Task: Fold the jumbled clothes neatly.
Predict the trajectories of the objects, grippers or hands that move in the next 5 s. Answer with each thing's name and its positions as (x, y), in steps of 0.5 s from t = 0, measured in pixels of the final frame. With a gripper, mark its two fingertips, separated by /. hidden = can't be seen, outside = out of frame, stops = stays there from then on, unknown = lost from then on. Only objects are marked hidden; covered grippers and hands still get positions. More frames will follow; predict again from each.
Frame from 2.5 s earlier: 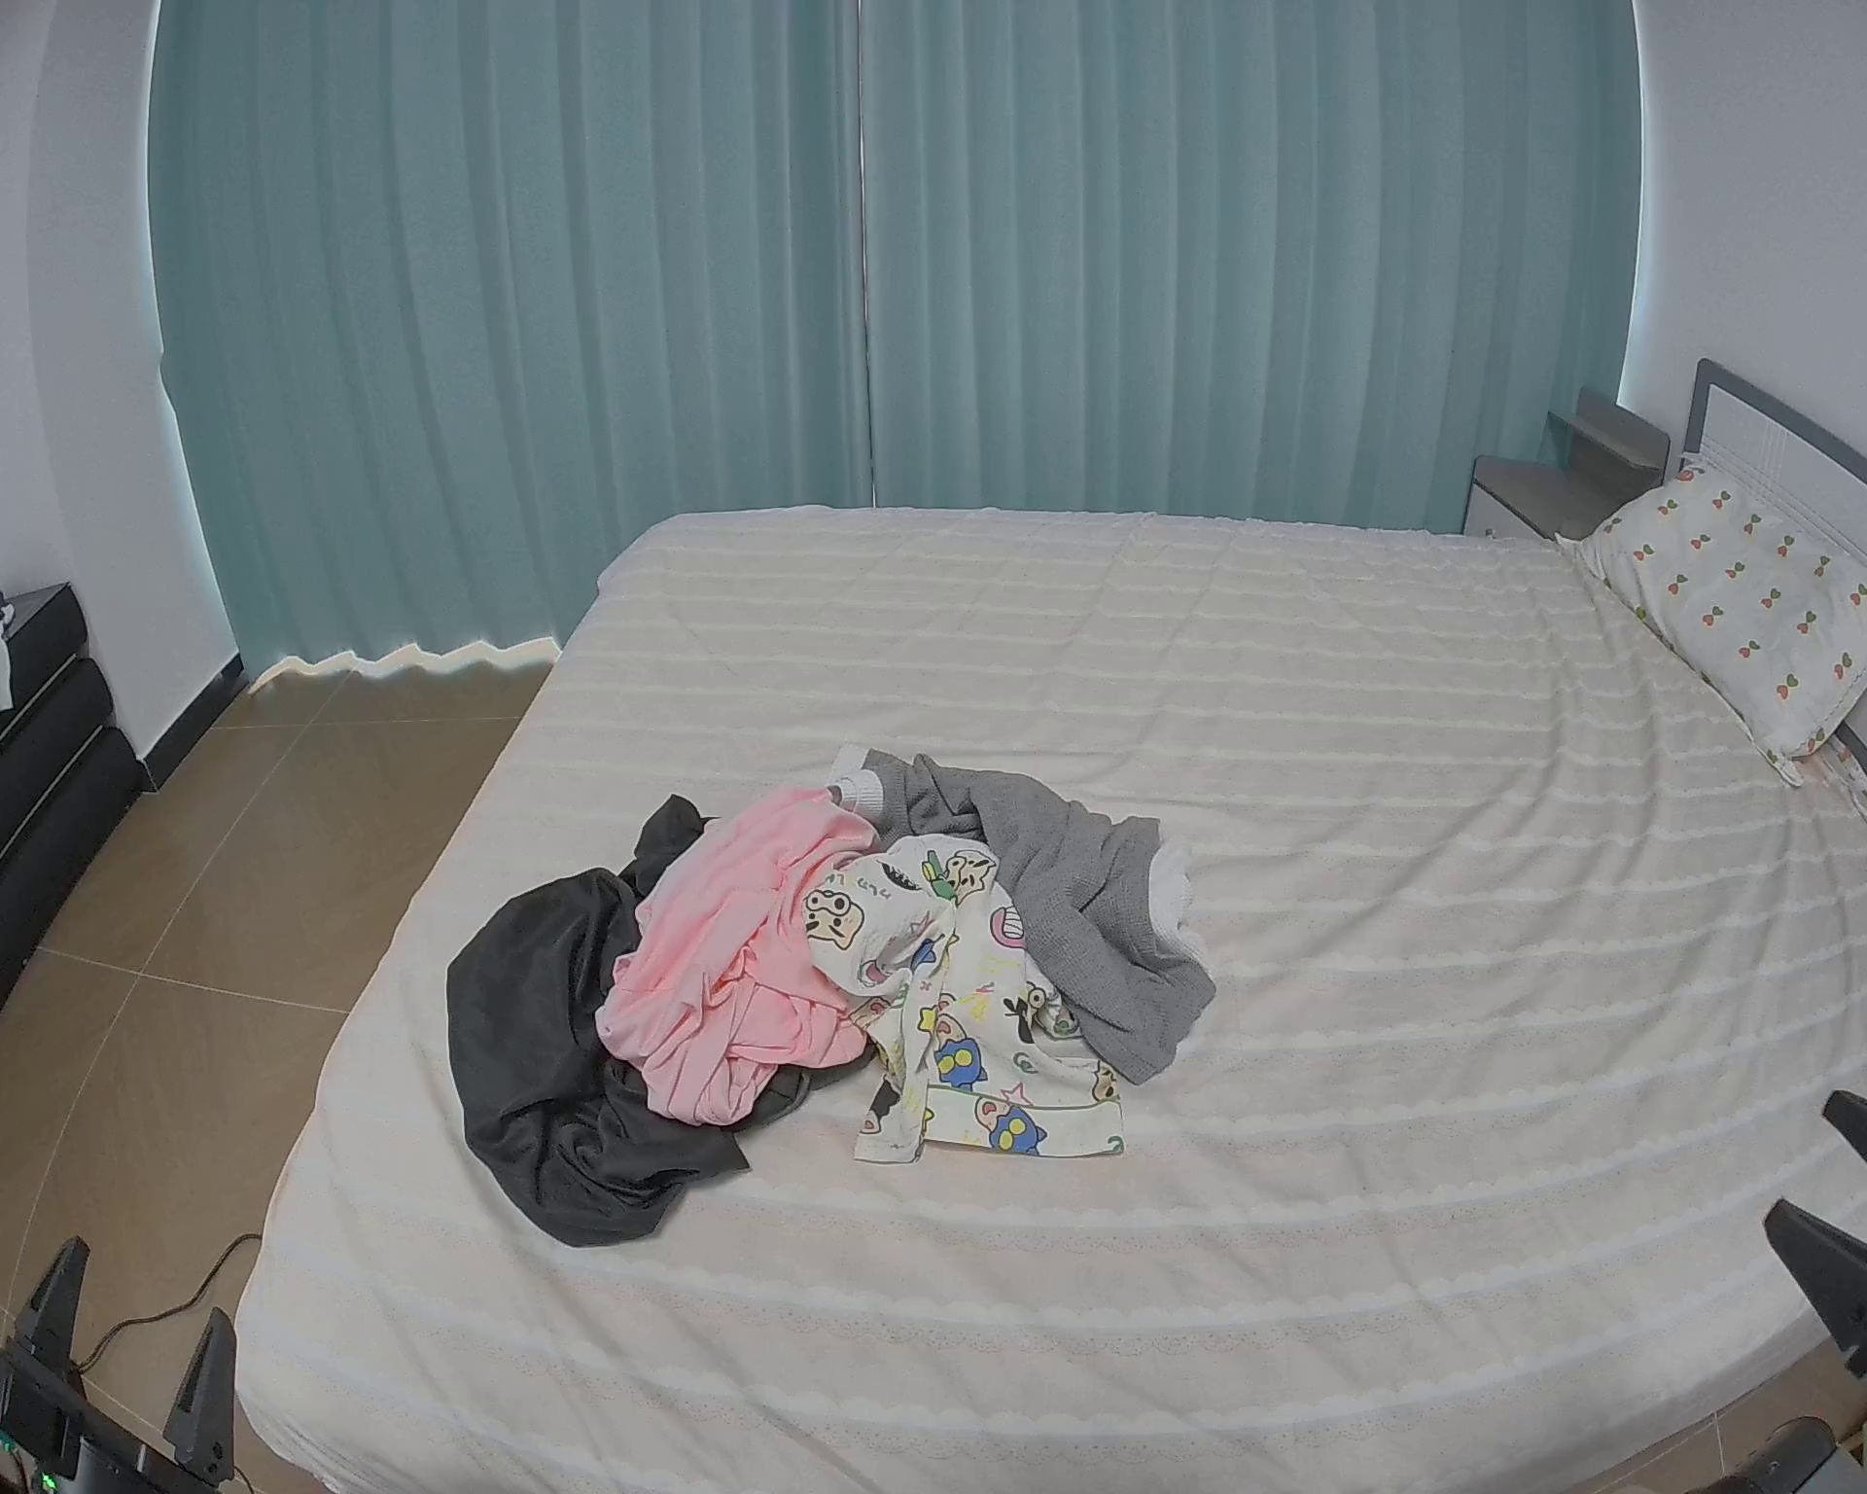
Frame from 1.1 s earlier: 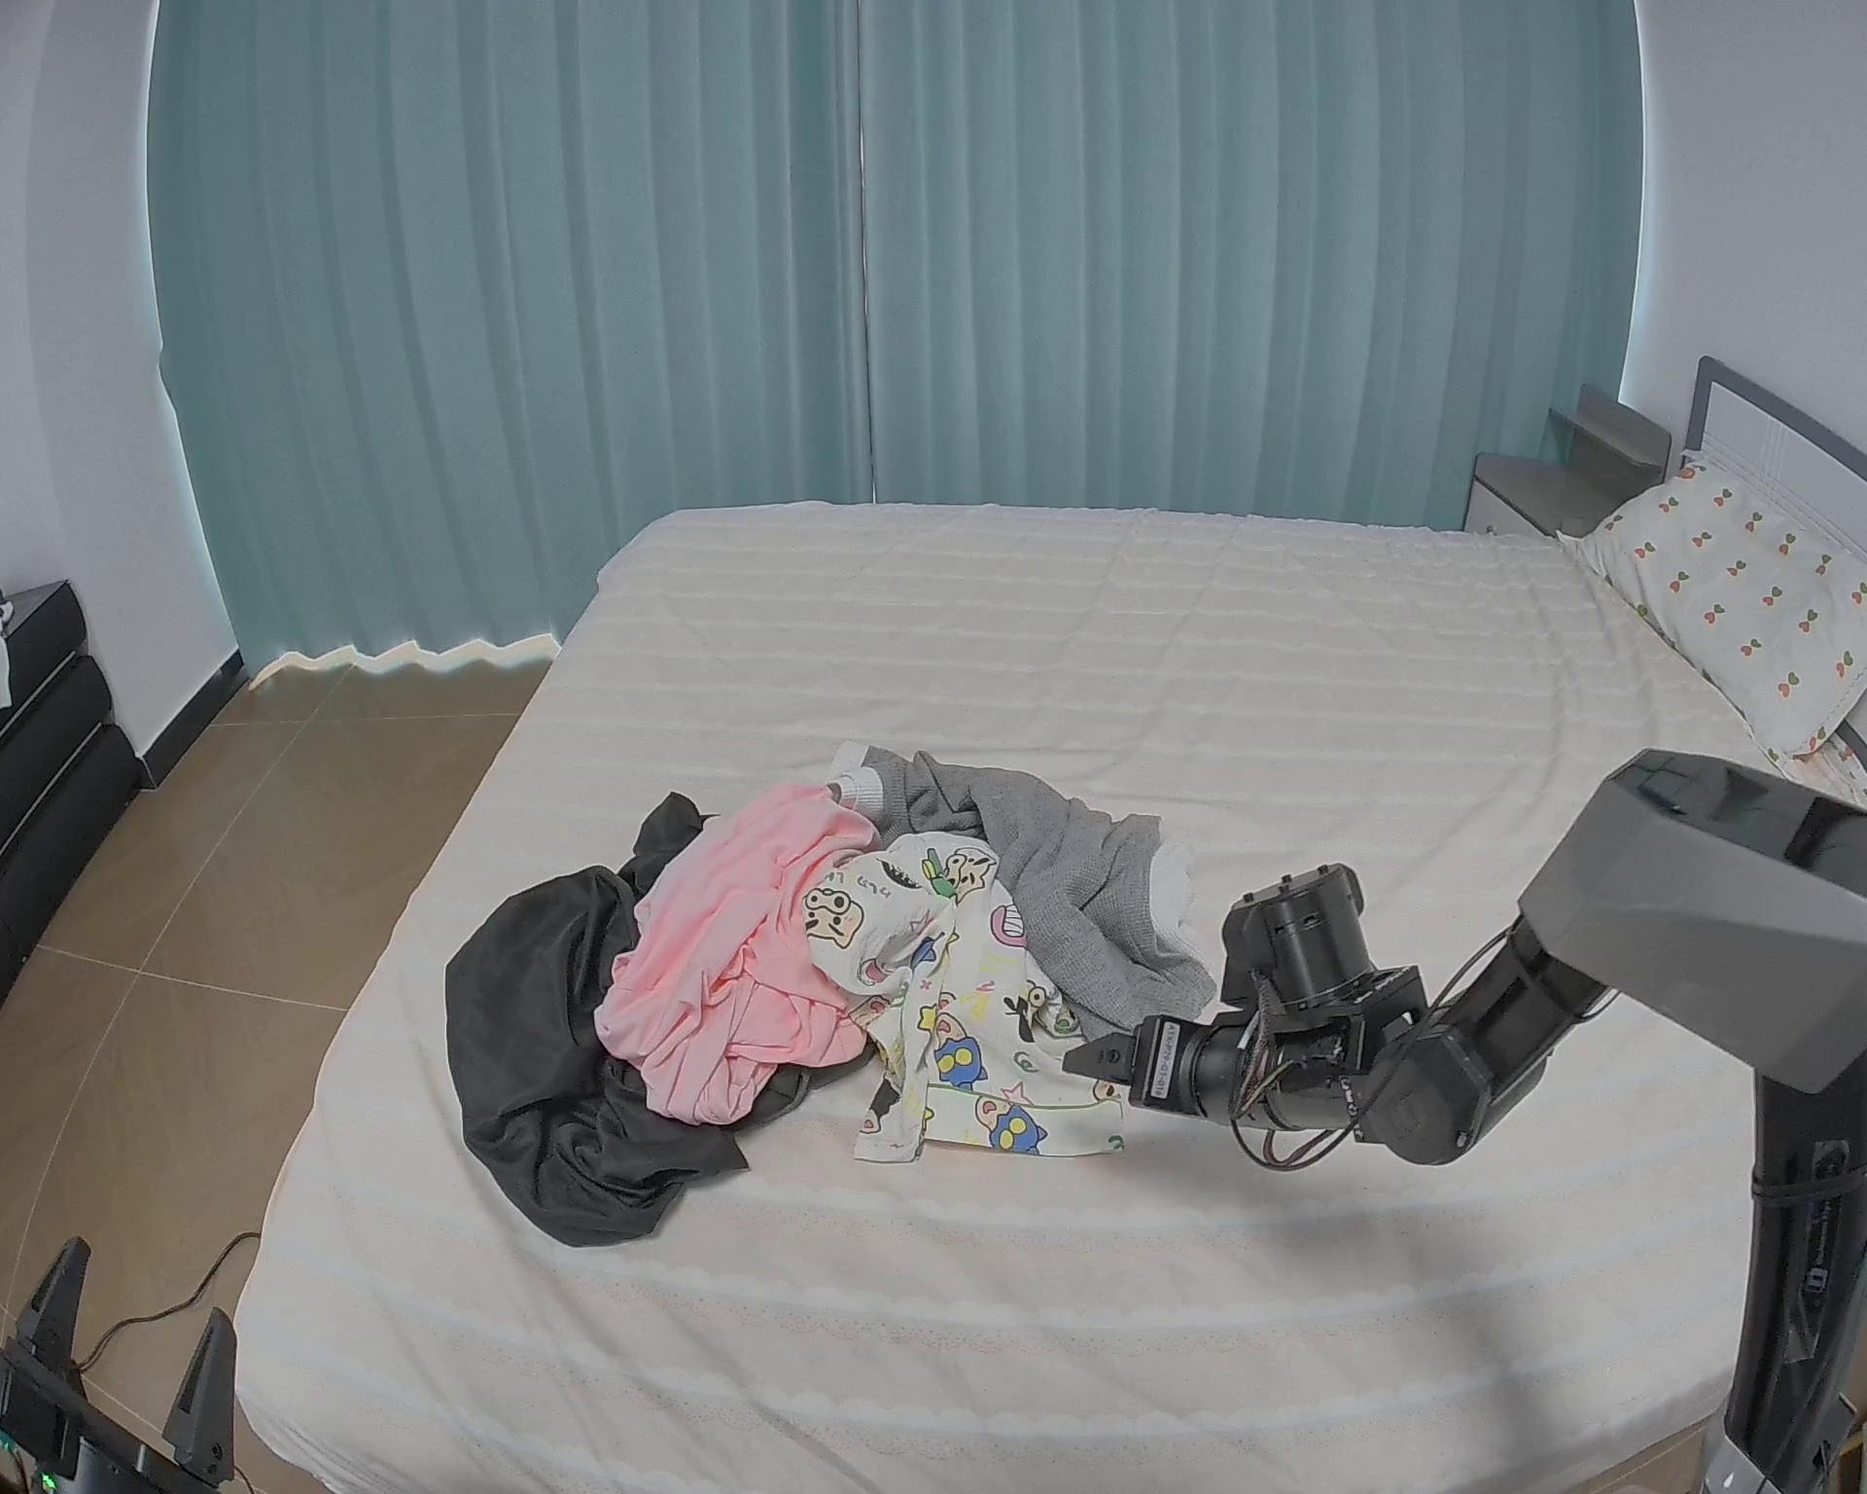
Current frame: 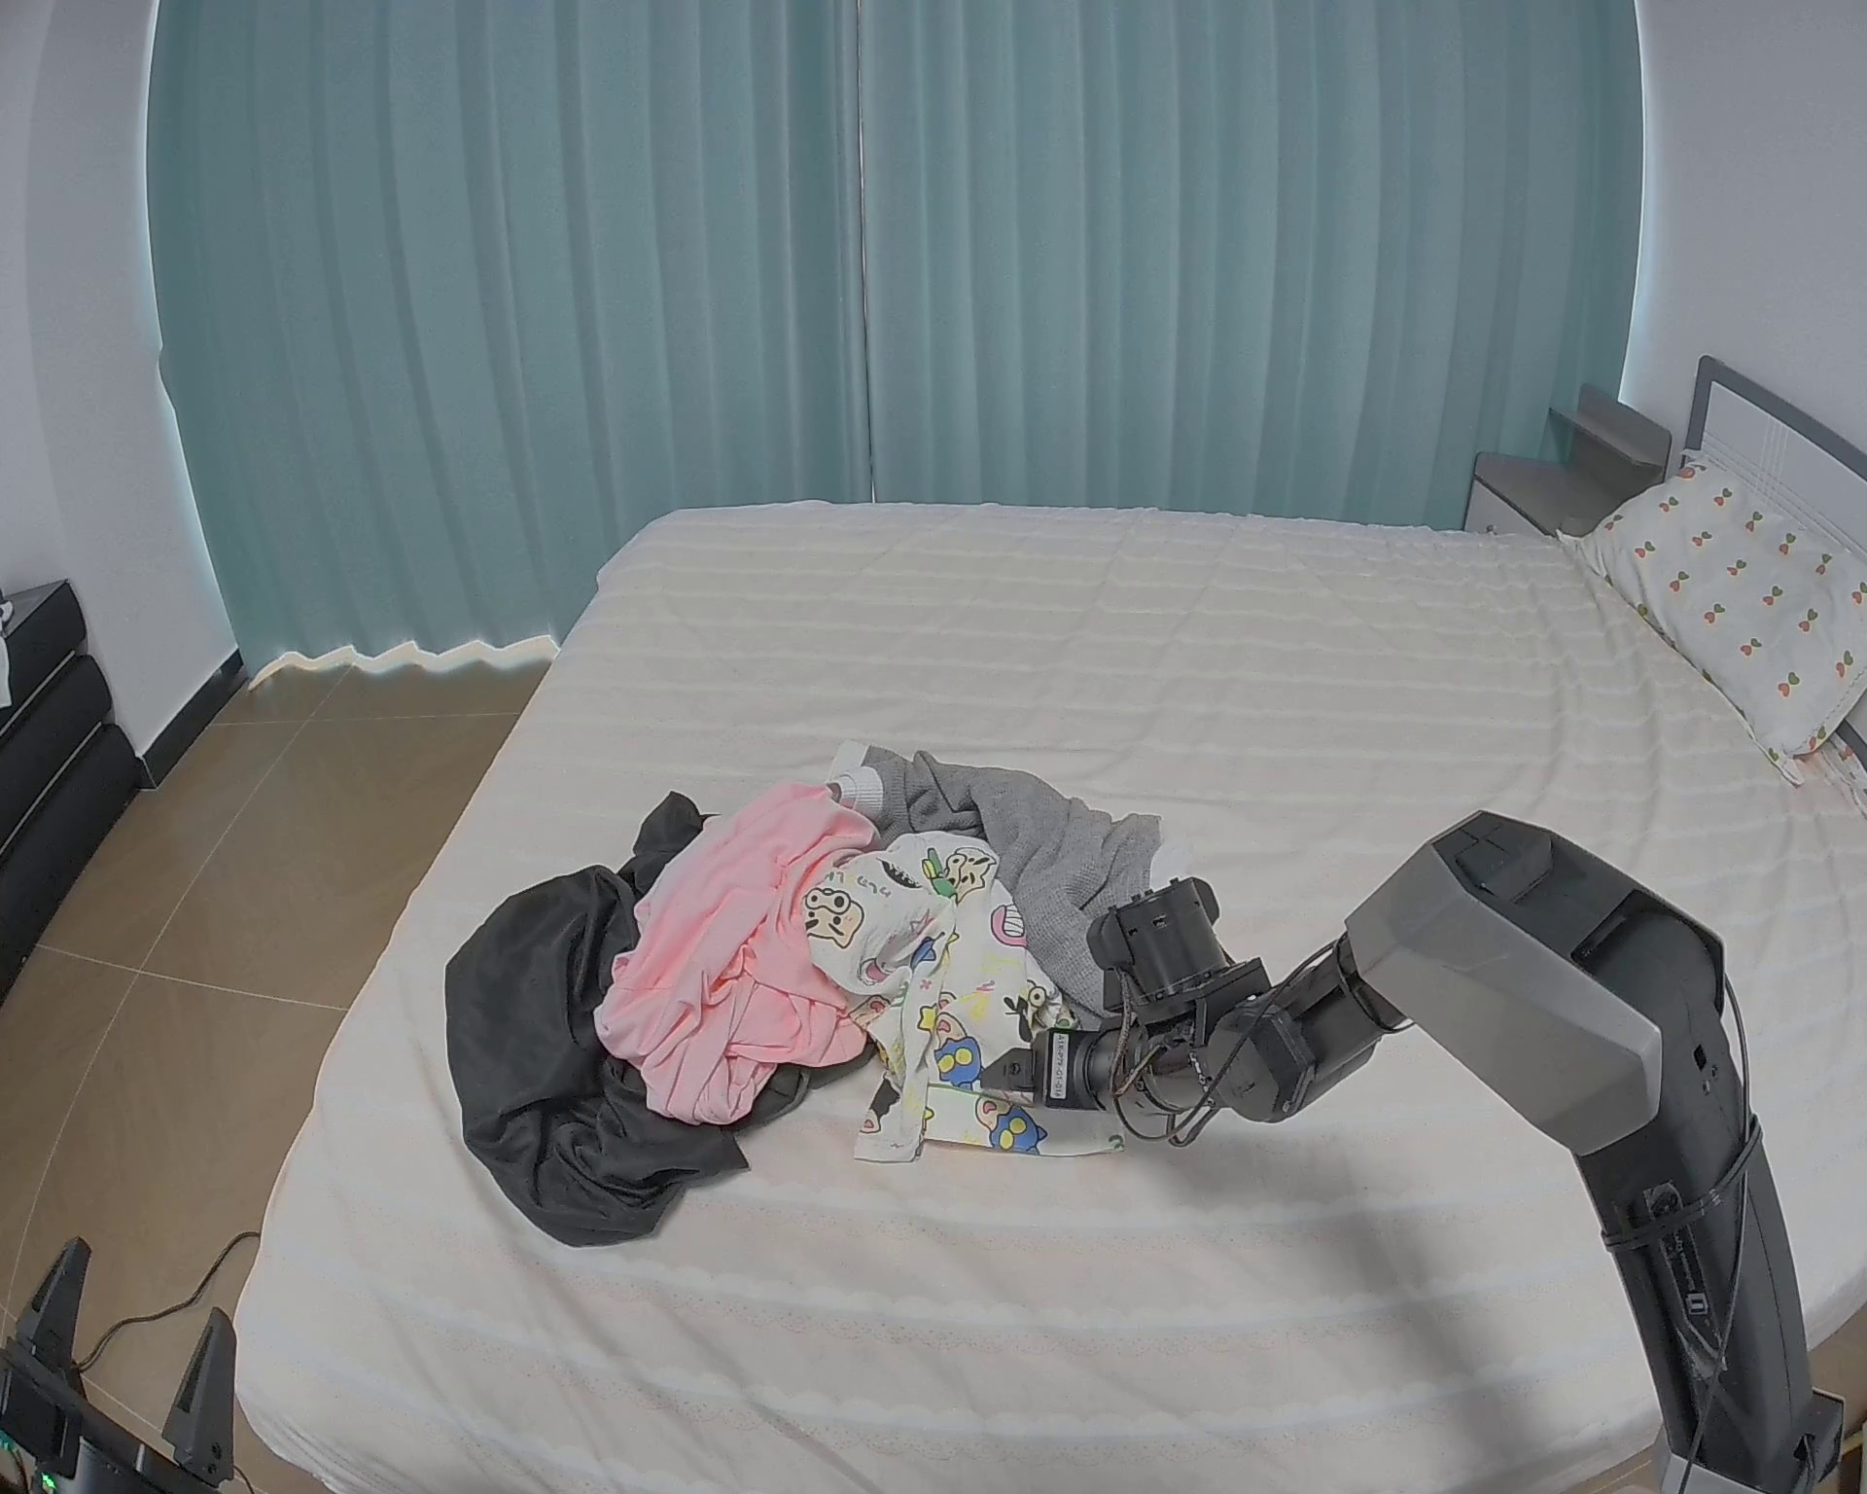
white cartoon-print pajama shirt: (966, 998) (961, 998) (966, 998) (977, 998) (1042, 1019) (1063, 1056) (1054, 1104) (1046, 1152) (1039, 1166) stops
robot's left gripper: (86, 1244)/(217, 1311) (85, 1244)/(217, 1311) (85, 1243)/(218, 1312) (84, 1243)/(218, 1312) (35, 1183)/(150, 1264) (178, 1033)/(272, 1217) (657, 1120)/(787, 1284) (819, 1282)/(963, 1388) (834, 1259)/(980, 1344) (832, 1246)/(949, 1333) (891, 1269)/(990, 1348)
robot's right gripper: (991, 1081)/(1105, 1090) (1034, 1092)/(1039, 1092) (1051, 1078)/(1057, 1079) (1145, 1053)/(1150, 1053) (1254, 912)/(1259, 912) (1307, 629)/(1309, 632) (1240, 591)/(1243, 594) (1067, 868)/(1072, 869) (1061, 916)/(1067, 917) (1046, 894)/(1051, 896) (1028, 849)/(1033, 852)

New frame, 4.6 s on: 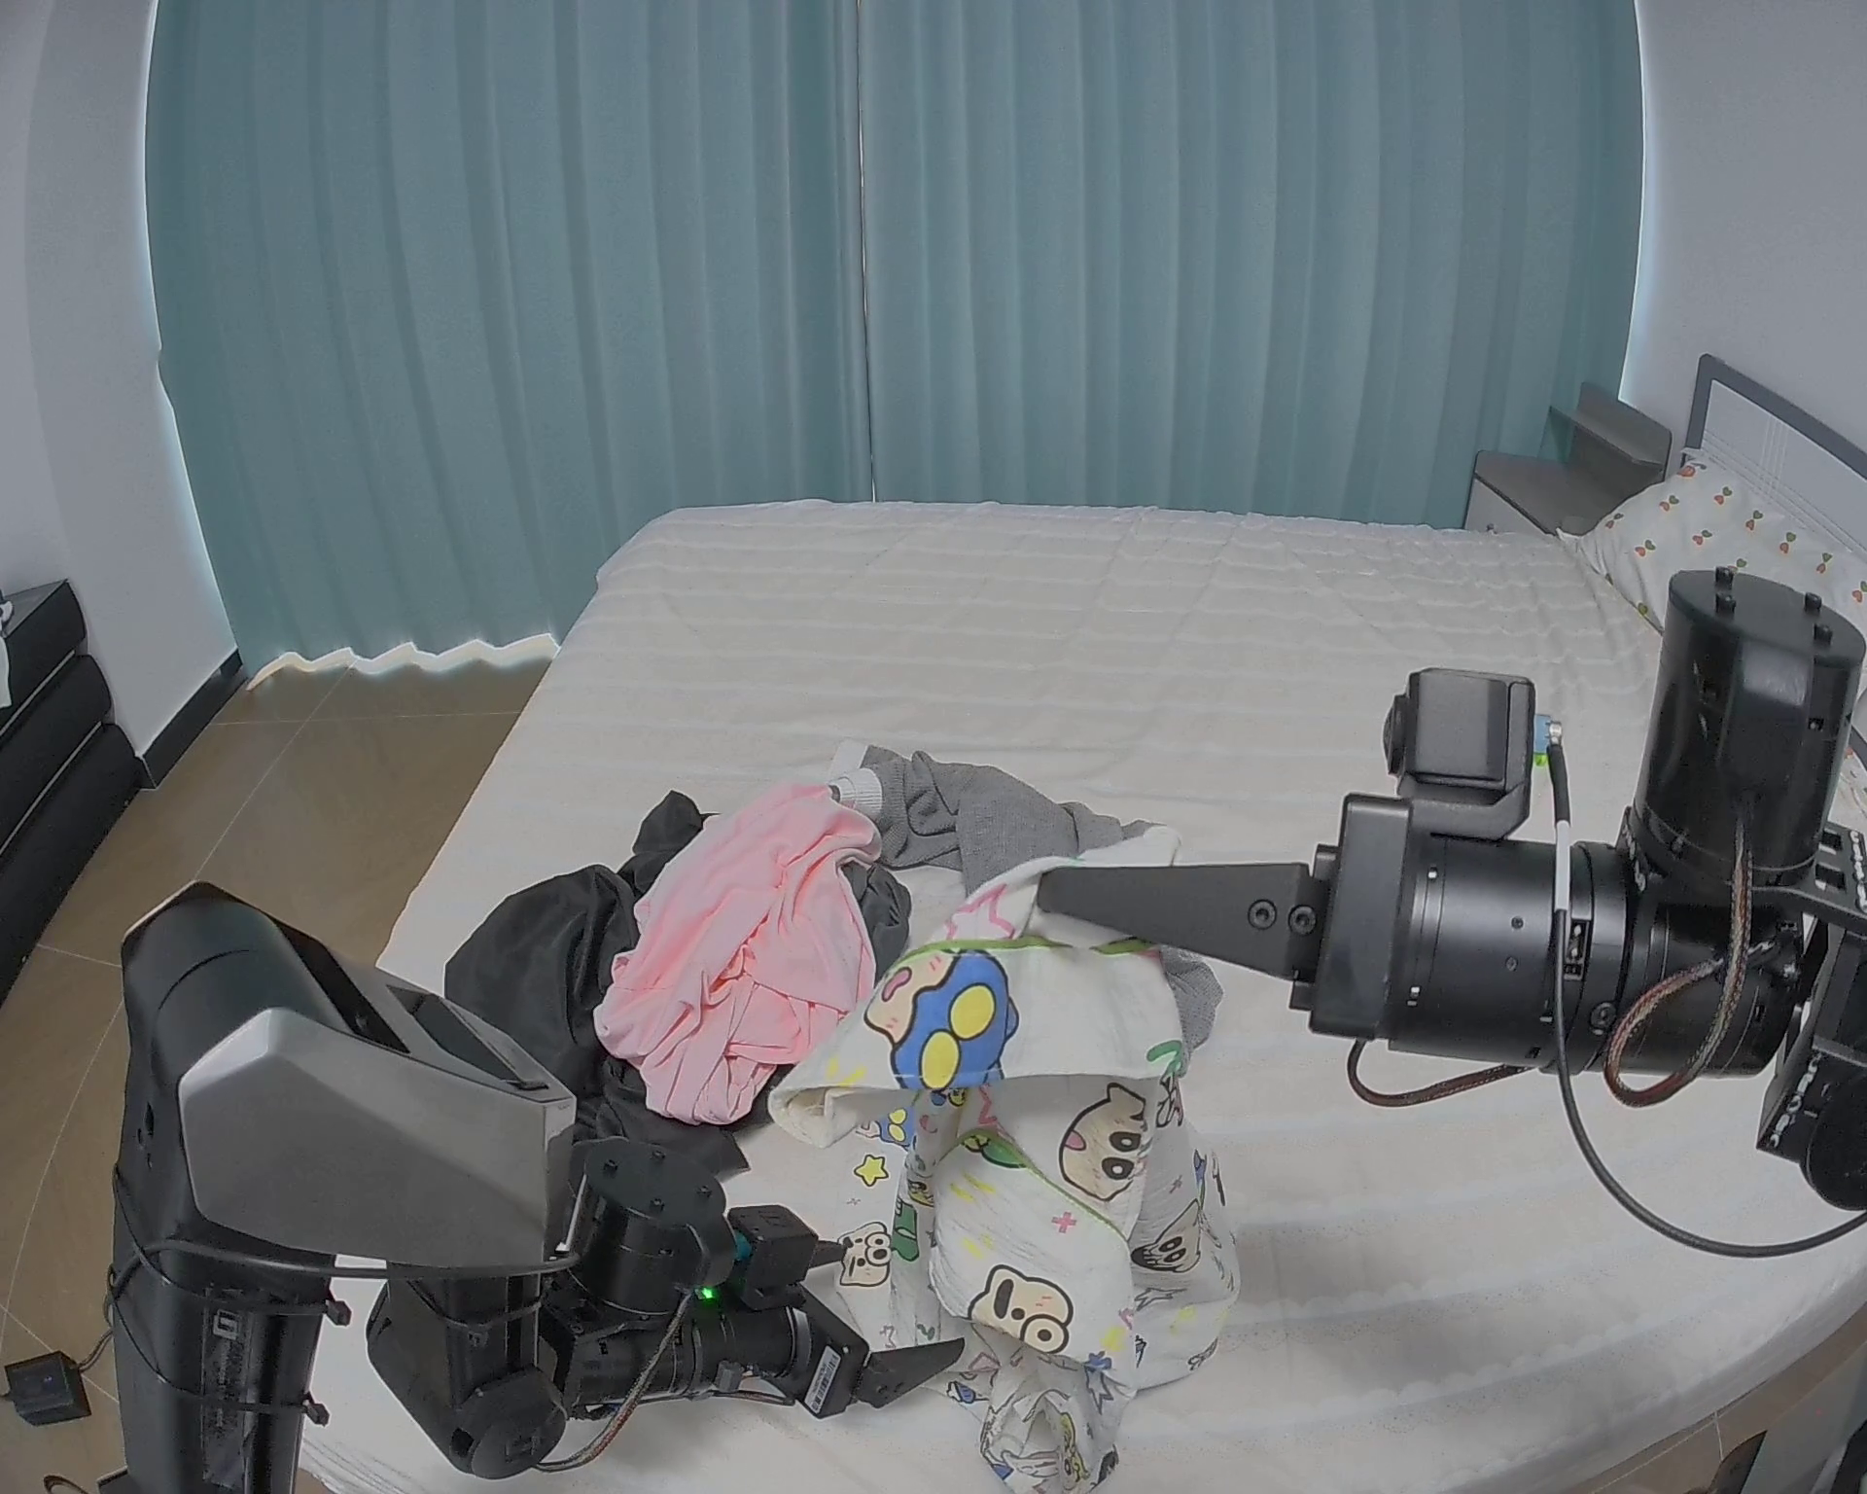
white cartoon-print pajama shirt: (1030, 1173) (1027, 1160) (1026, 1142) (1026, 1141) (1019, 1152) (1006, 1093) (991, 1005) (974, 1012) (996, 1044) (1015, 1036) (1036, 1061)
robot's left gripper: (842, 1250)/(953, 1337) (904, 1273)/(1003, 1349) (933, 1324)/(937, 1327) (880, 1279)/(885, 1282) (731, 1026)/(736, 1027) (739, 813)/(746, 813) (708, 802)/(716, 802) (703, 757)/(711, 756) (681, 813)/(689, 813) (677, 844)/(685, 844) (710, 852)/(718, 851)
robot's right gripper: (1044, 873)/(1049, 875) (1021, 843)/(1026, 846) (1028, 836)/(1033, 839) (1097, 841)/(1101, 845) (1215, 917)/(1219, 919) (1239, 834)/(1244, 836) (1253, 815)/(1258, 818) (1260, 746)/(1265, 749) (1310, 793)/(1313, 795) (1325, 792)/(1328, 795) (1366, 802)/(1368, 804)

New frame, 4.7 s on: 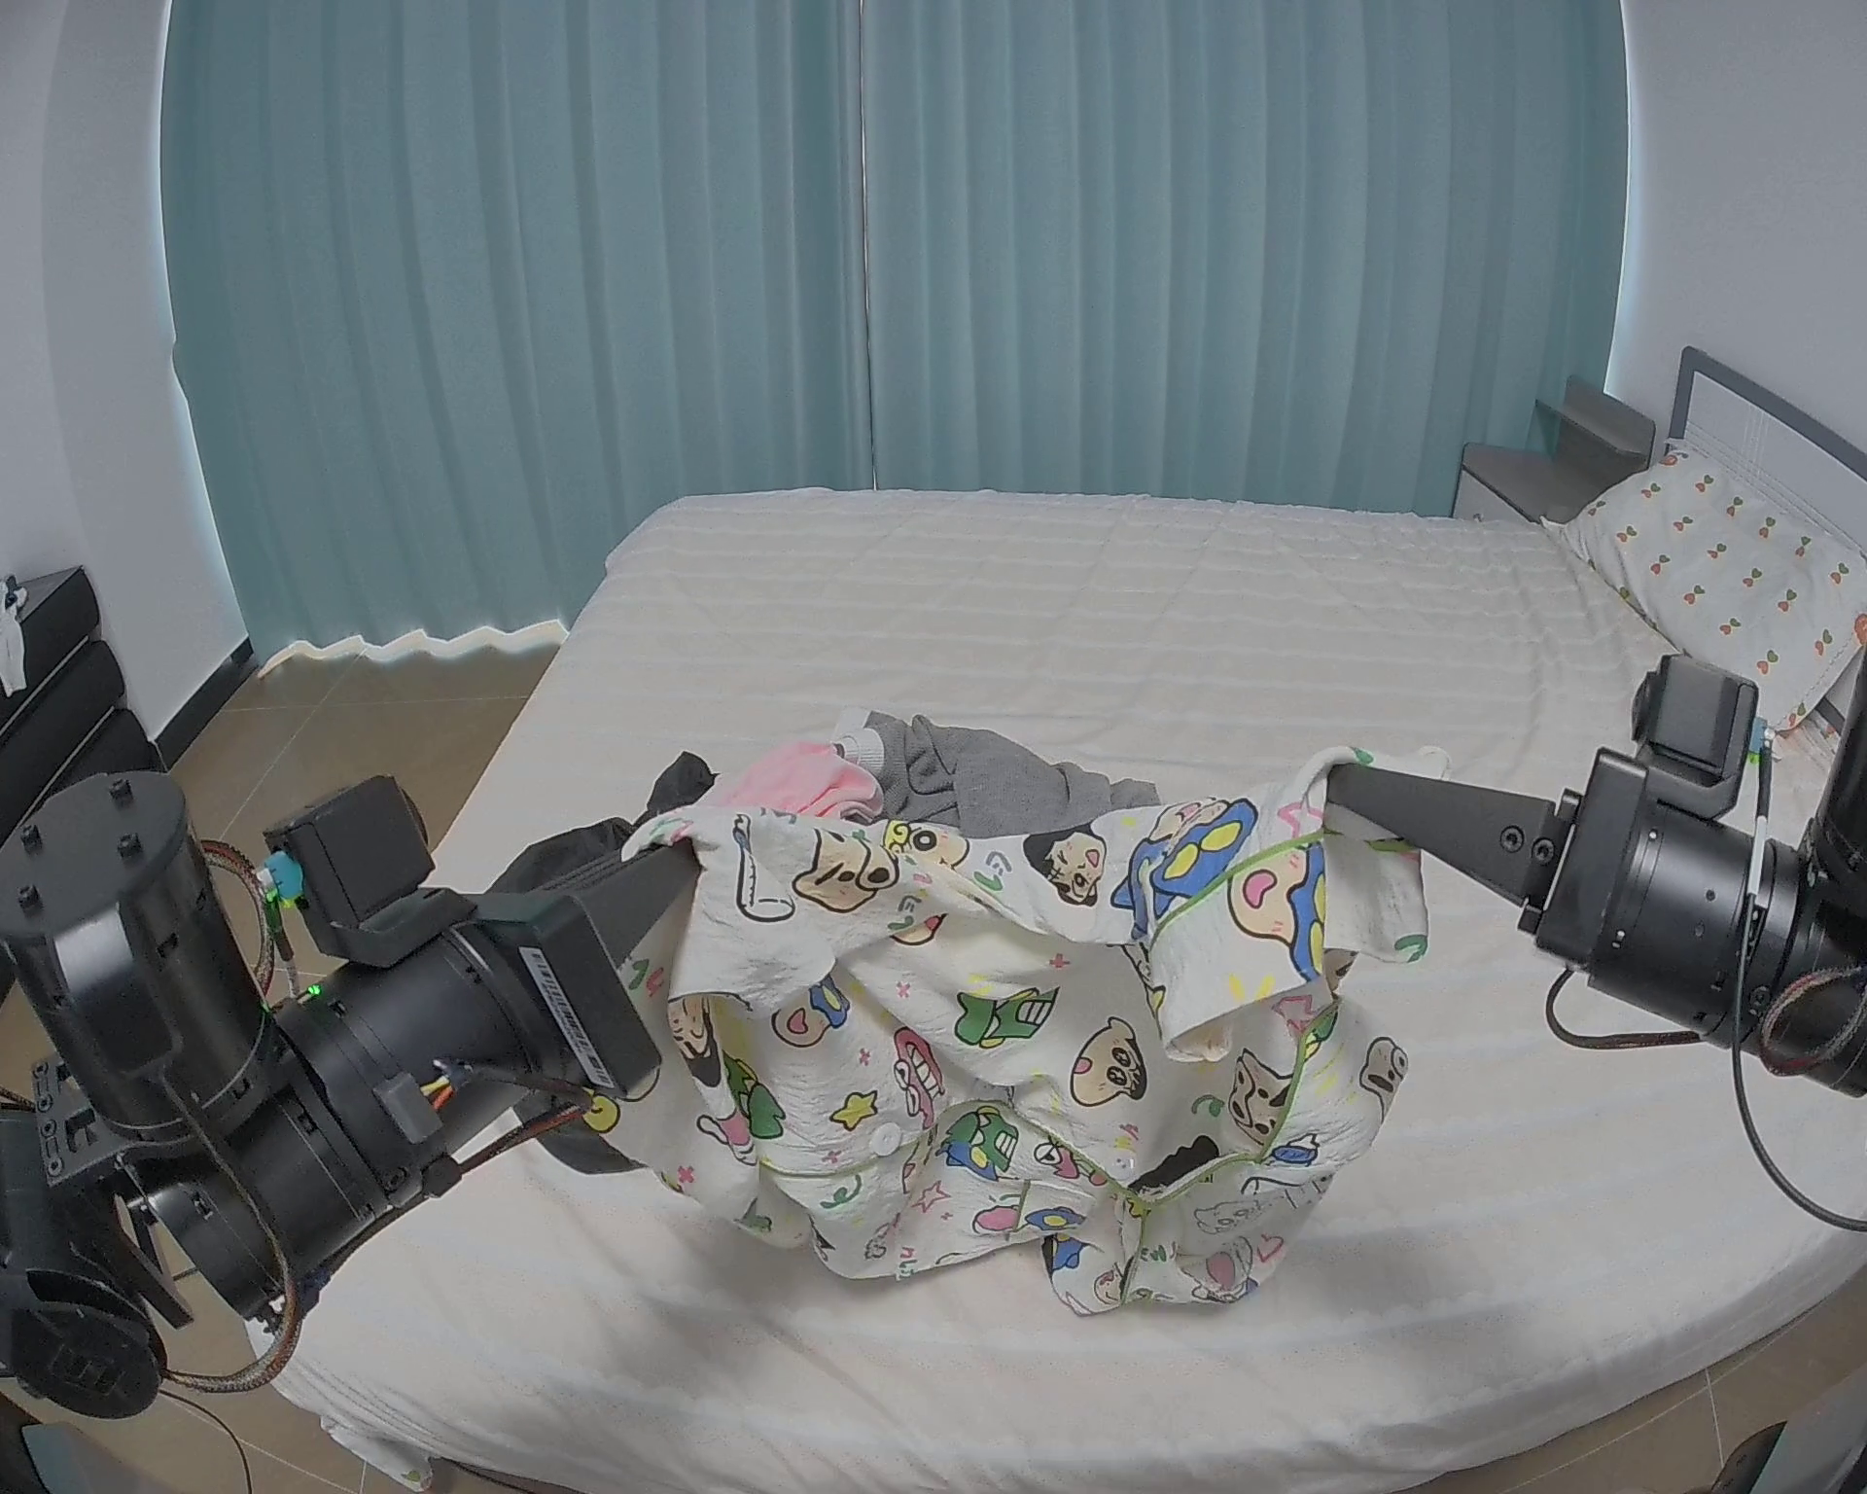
white cartoon-print pajama shirt: (1027, 1033) (1041, 1080) (1062, 1115) (1138, 1112) (1190, 1126) (1234, 1135) (1248, 1138) (1258, 1115) (1272, 1093) (1293, 1097) (1281, 1201)
robot's left gripper: (682, 846)/(690, 845) (740, 870)/(748, 869) (875, 945)/(884, 945) (1003, 968)/(1014, 969) (1061, 998)/(1072, 999) (1076, 1010)/(1087, 1010) (1065, 993)/(1076, 993) (1045, 983)/(1056, 983) (1005, 801)/(1016, 800) (902, 820)/(913, 819) (807, 1084)/(817, 1087)
robot's right gripper: (1348, 769)/(1351, 772) (1350, 836)/(1353, 838) (1343, 878)/(1345, 879) (1432, 864)/(1435, 866) (1504, 897)/(1505, 899) (1540, 880)/(1541, 883) (1550, 874)/(1551, 876) (1573, 868)/(1573, 870) (1692, 781)/(1689, 783) (1849, 734)/(1842, 734) (1809, 876)/(1803, 876)

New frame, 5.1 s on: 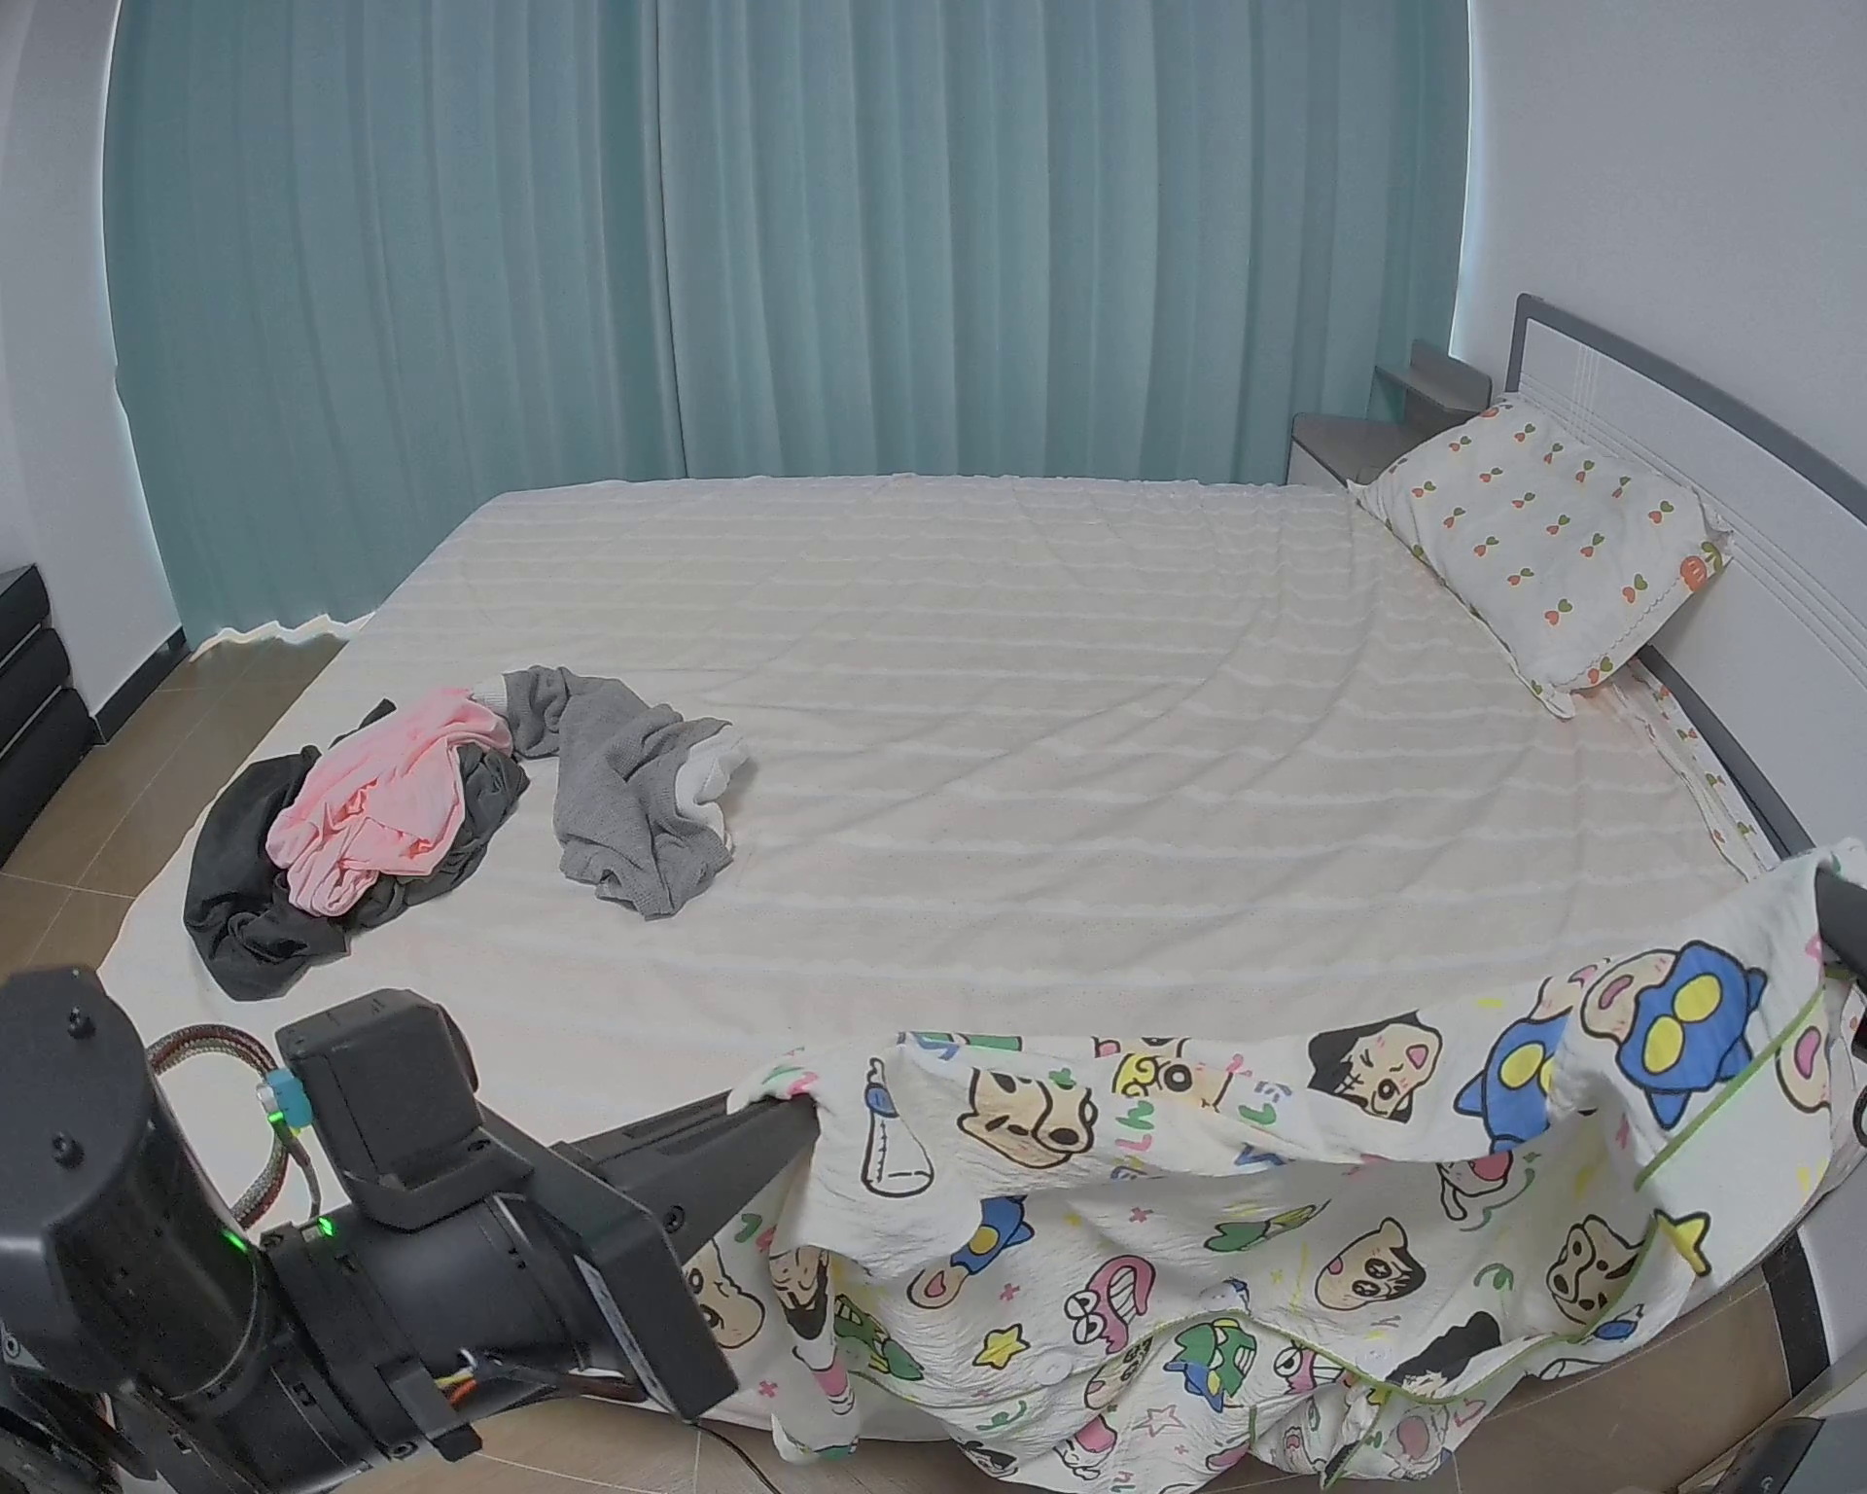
white cartoon-print pajama shirt: (1278, 1211) (1196, 1191) (1155, 1185) (1130, 1210) (1111, 1229) (1101, 1239) (1091, 1249) (1091, 1249) (1091, 1249) (1089, 1249) (1072, 1244)
robot's left gripper: (796, 1091)/(806, 1093) (893, 981)/(903, 980) (936, 961)/(944, 959) (953, 967)/(959, 966) (895, 941)/(901, 939) (755, 948)/(881, 914) (735, 1078)/(864, 1047) (754, 1150)/(889, 1122) (801, 1162)/(937, 1140) (833, 1142)/(925, 1124) (780, 1053)/(786, 1051)
robot's right gripper: (1777, 875)/(1771, 875) (1574, 846)/(1574, 848) (1431, 801)/(1433, 803) (1340, 809)/(1343, 811) (1305, 895)/(1308, 897) (1265, 887)/(1339, 934) (1333, 1038)/(1407, 1069) (1350, 1088)/(1410, 1112) (1356, 1111)/(1409, 1140) stops

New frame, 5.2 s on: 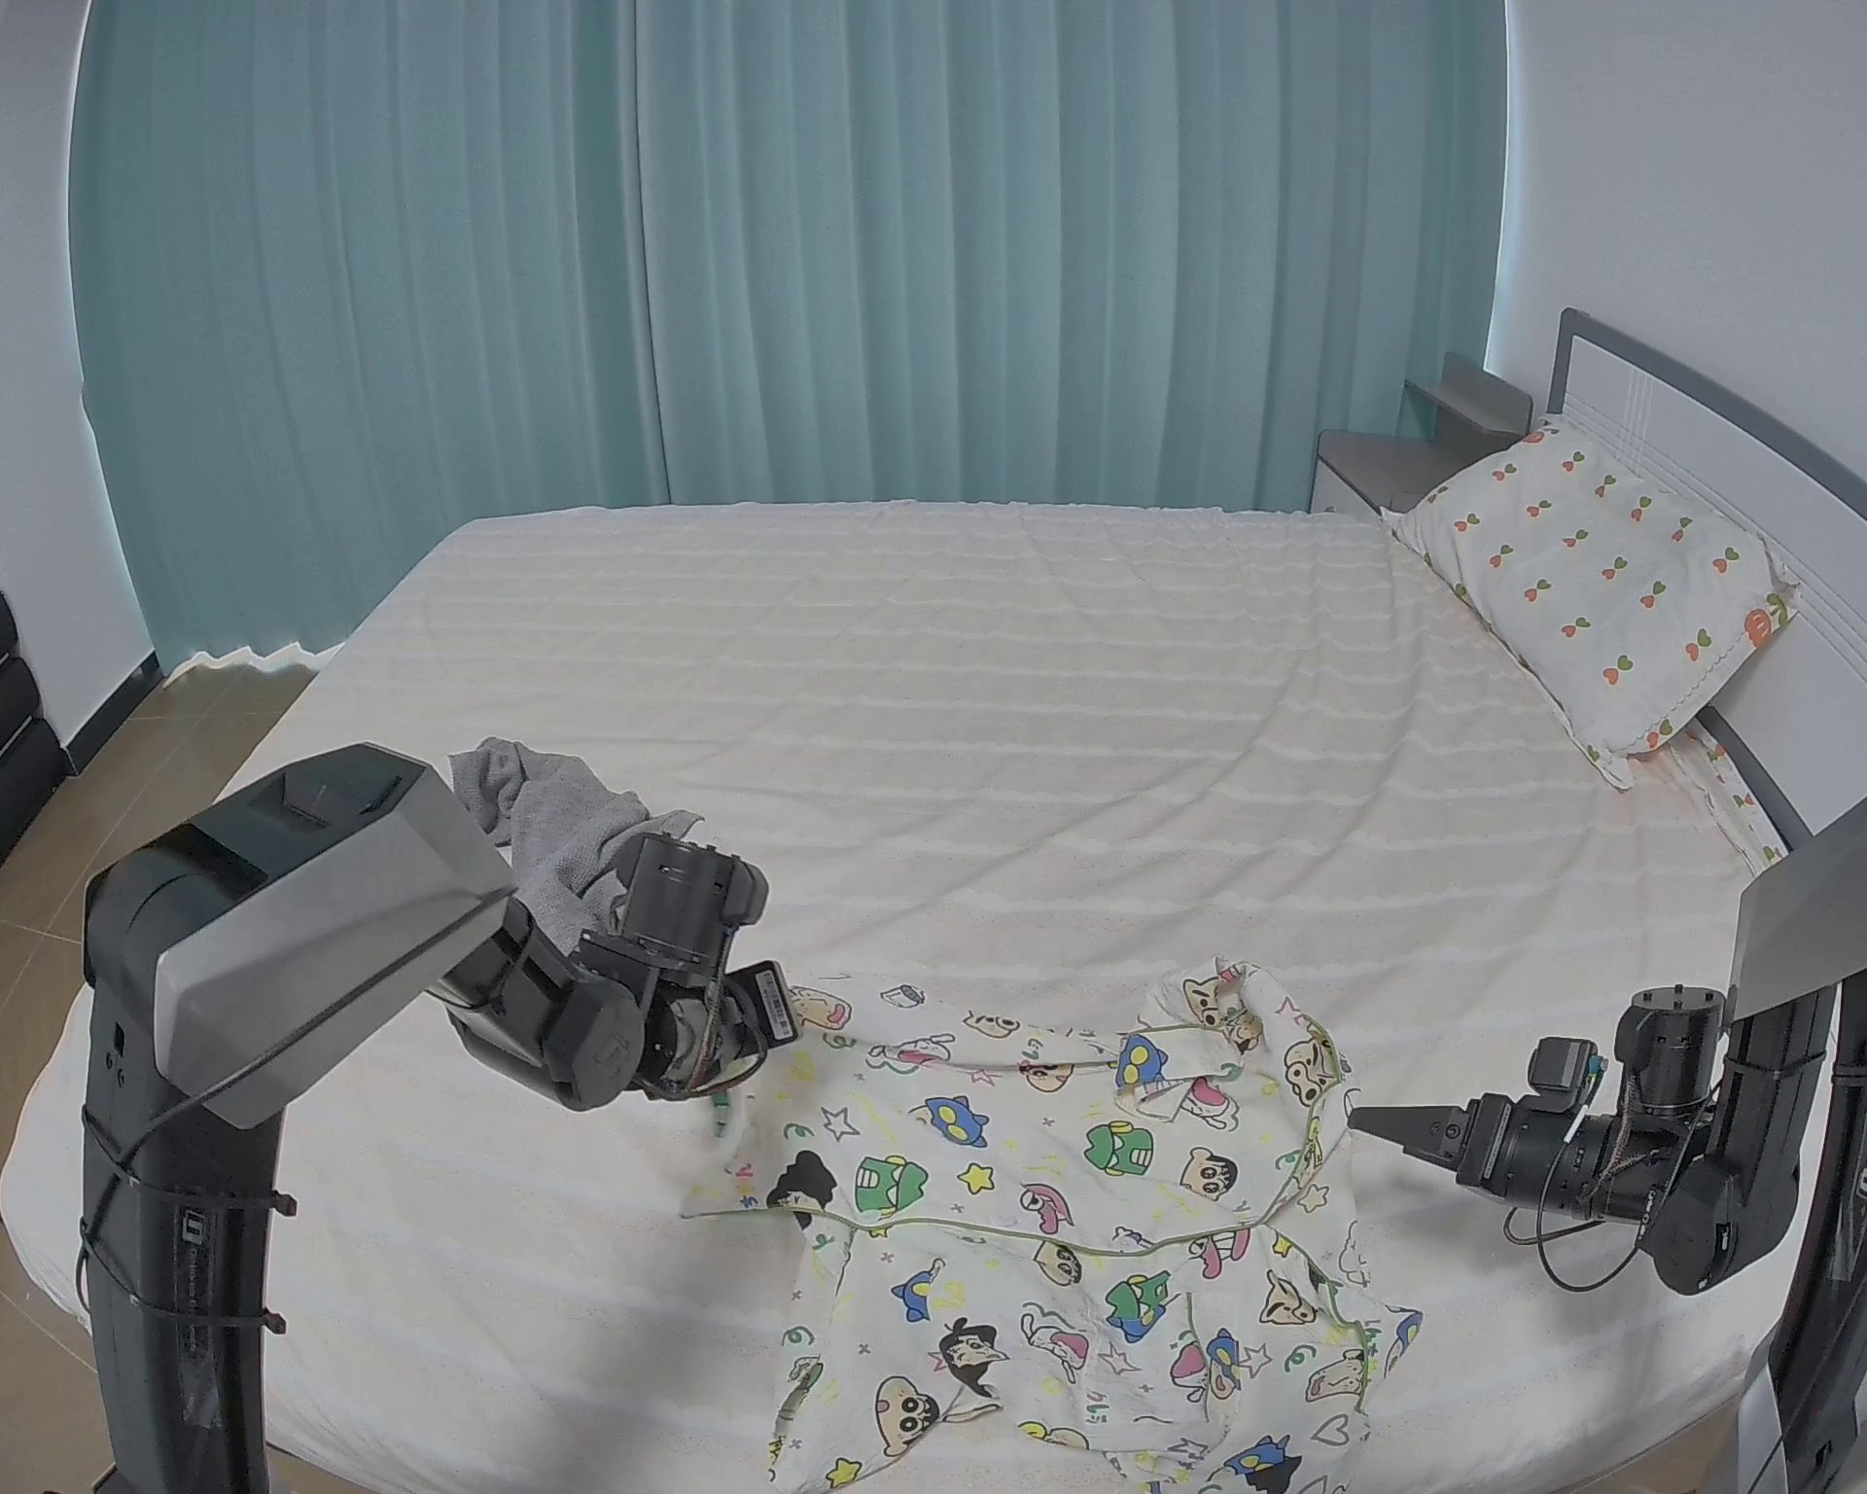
white cartoon-print pajama shirt: (1062, 1240) (1048, 1233) (1035, 1226) stops
robot's left gripper: (729, 1014)/(735, 1012) (693, 966)/(727, 955) (629, 1024)/(744, 978) (694, 1198)/(836, 1189) (693, 1216)/(832, 1212) (669, 1229)/(802, 1199) (673, 1224)/(775, 1206) (706, 1203)/(711, 1203) (717, 1206)/(726, 1205) (692, 1192)/(825, 1174) (650, 1212)/(787, 1188)

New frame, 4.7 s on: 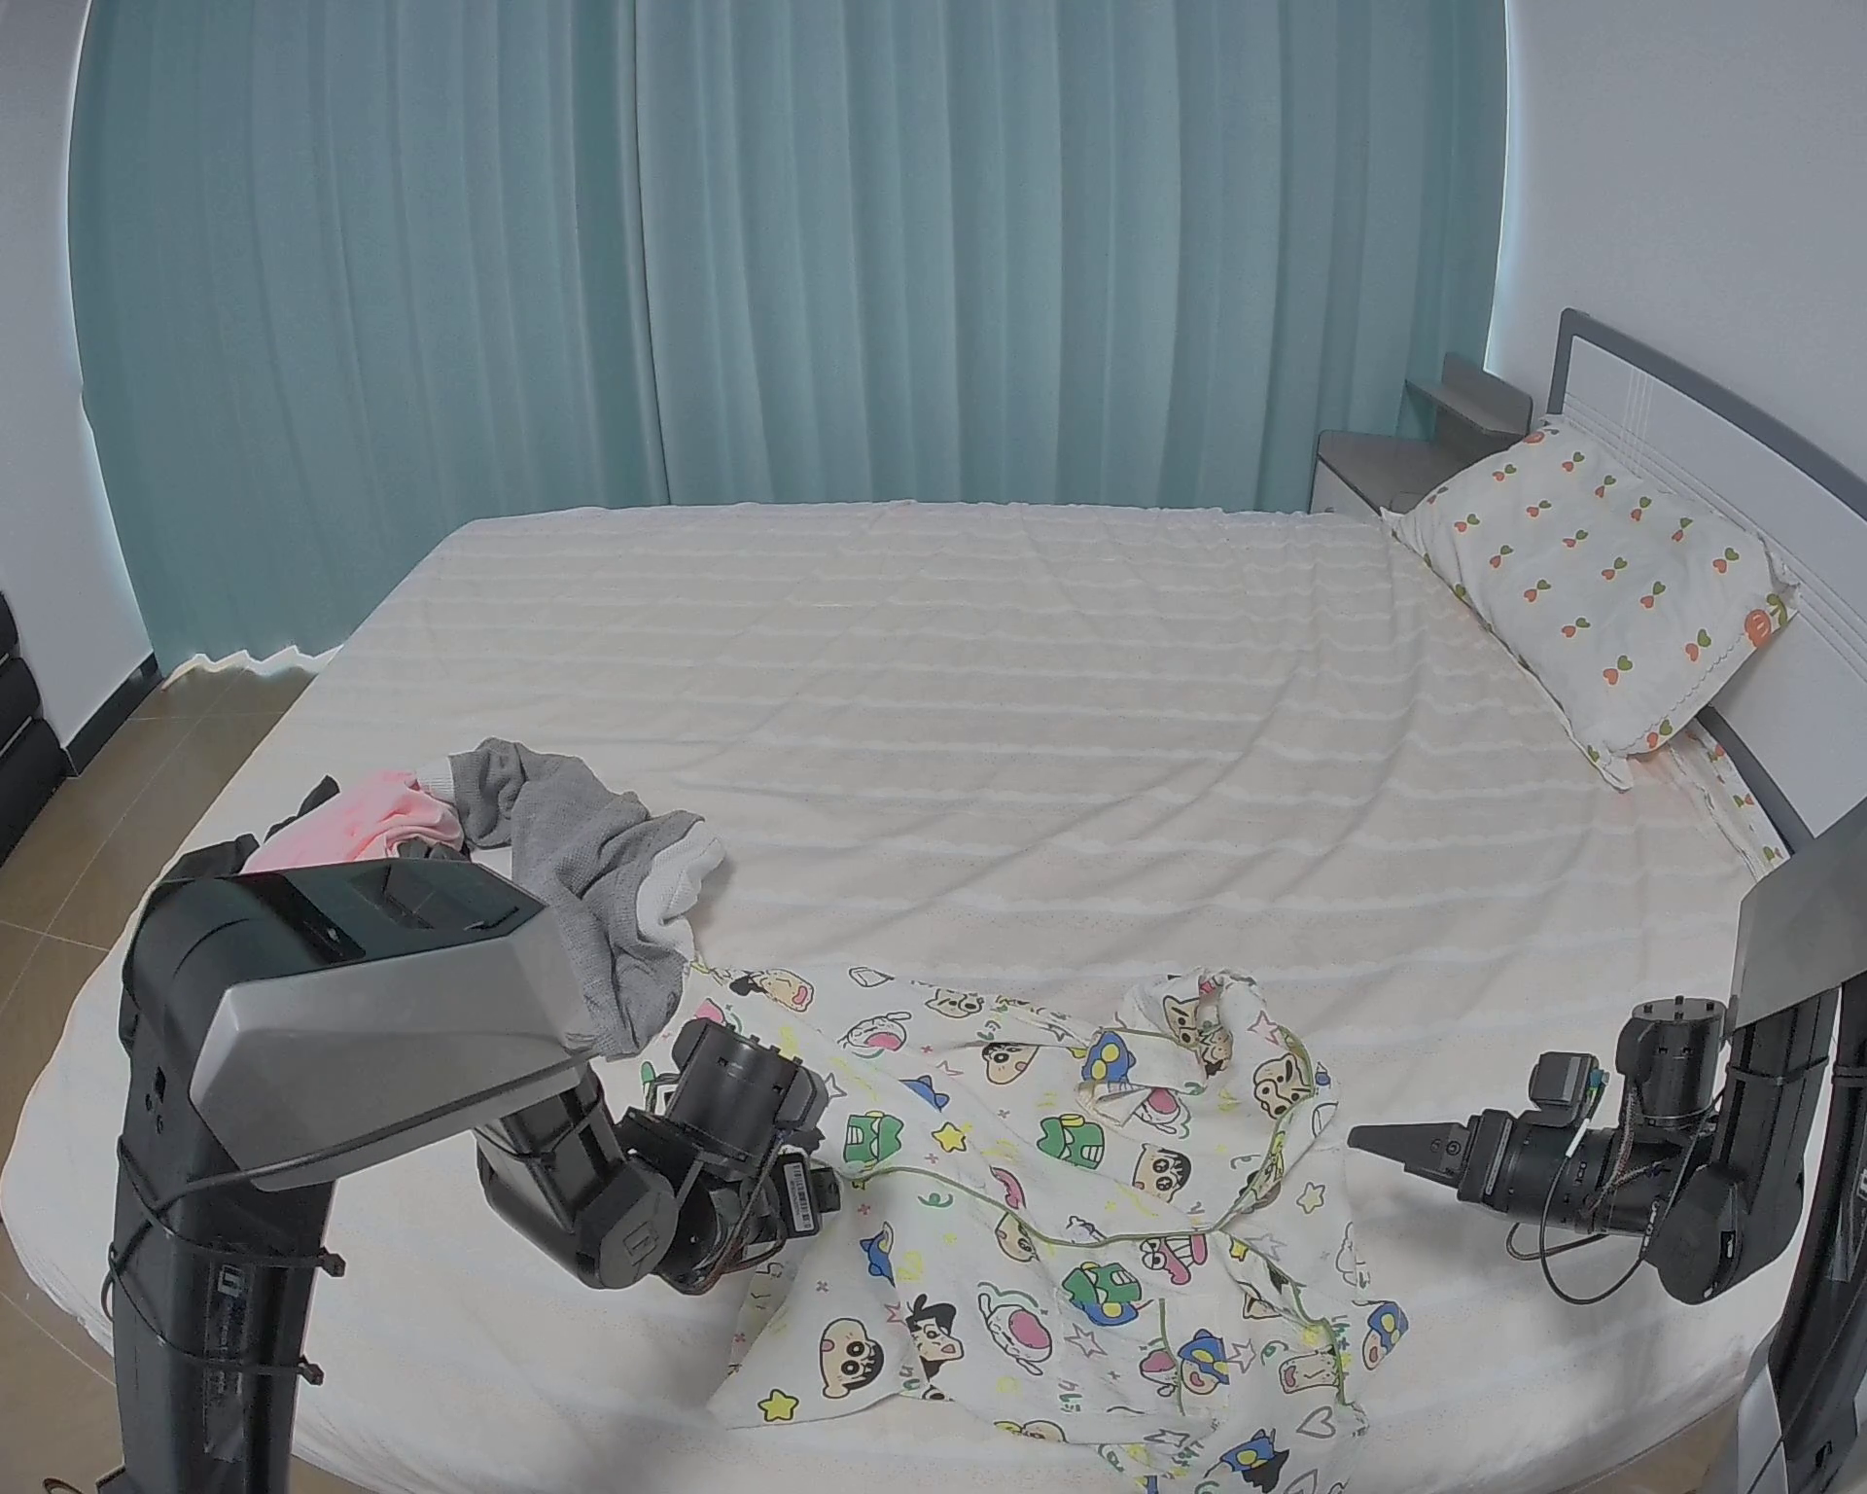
white cartoon-print pajama shirt: (1030, 1217) (1030, 1217) (1030, 1217) (1030, 1217) (1024, 1217) (1008, 1215) (985, 1213) (955, 1211) (939, 1211) stops
robot's left gripper: (679, 1207)/(814, 1190) (666, 1188)/(802, 1159) (743, 1190)/(844, 1172) (785, 1196)/(791, 1195) (687, 1191)/(692, 1190) (598, 1152)/(604, 1151) (536, 1111)/(541, 1110) (471, 1115)/(476, 1114) (395, 1133)/(502, 1115) (446, 1104)/(559, 1055) (491, 1085)/(613, 1035)
robot's right gripper: (1354, 1134)/(1409, 1162) (1354, 1135)/(1409, 1162) (1355, 1134)/(1409, 1162) (1355, 1134)/(1409, 1162) (1355, 1135)/(1409, 1163) (1355, 1137)/(1409, 1164) (1357, 1128)/(1412, 1157) (1344, 1138)/(1401, 1165) (1305, 1171)/(1371, 1190) (1292, 1218)/(1375, 1223) (1290, 1231)/(1344, 1230)

